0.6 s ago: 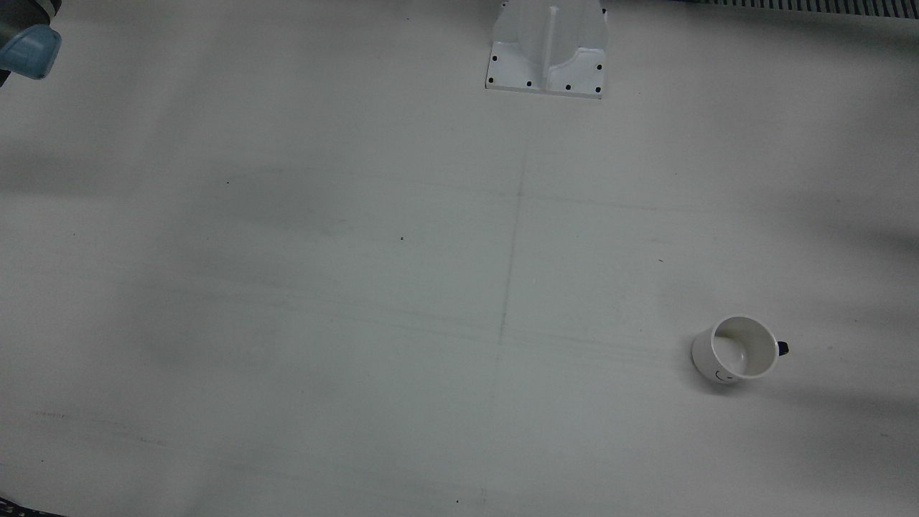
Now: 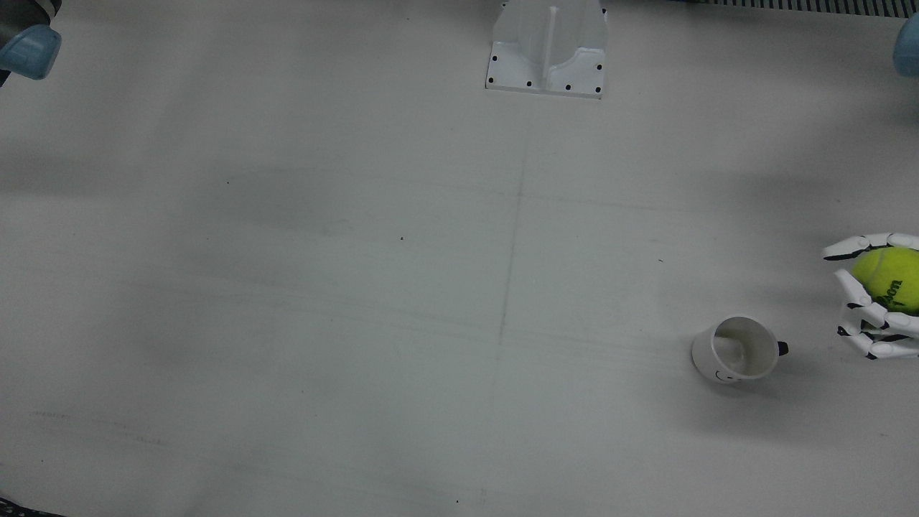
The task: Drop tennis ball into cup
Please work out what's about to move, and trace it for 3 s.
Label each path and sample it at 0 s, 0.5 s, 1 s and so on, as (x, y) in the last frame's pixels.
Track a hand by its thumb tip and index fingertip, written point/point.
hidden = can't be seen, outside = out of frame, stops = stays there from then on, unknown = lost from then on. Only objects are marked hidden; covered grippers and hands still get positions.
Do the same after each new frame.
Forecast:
yellow-green tennis ball: (887, 280) (846, 288) (805, 296) (777, 322) (749, 348) (740, 353) (732, 356)
white and black robot hand: (824, 254)/(837, 271) (789, 262)/(791, 284) (758, 270)/(750, 300) (778, 284)/(778, 354) (798, 298)/(806, 408) outside outside

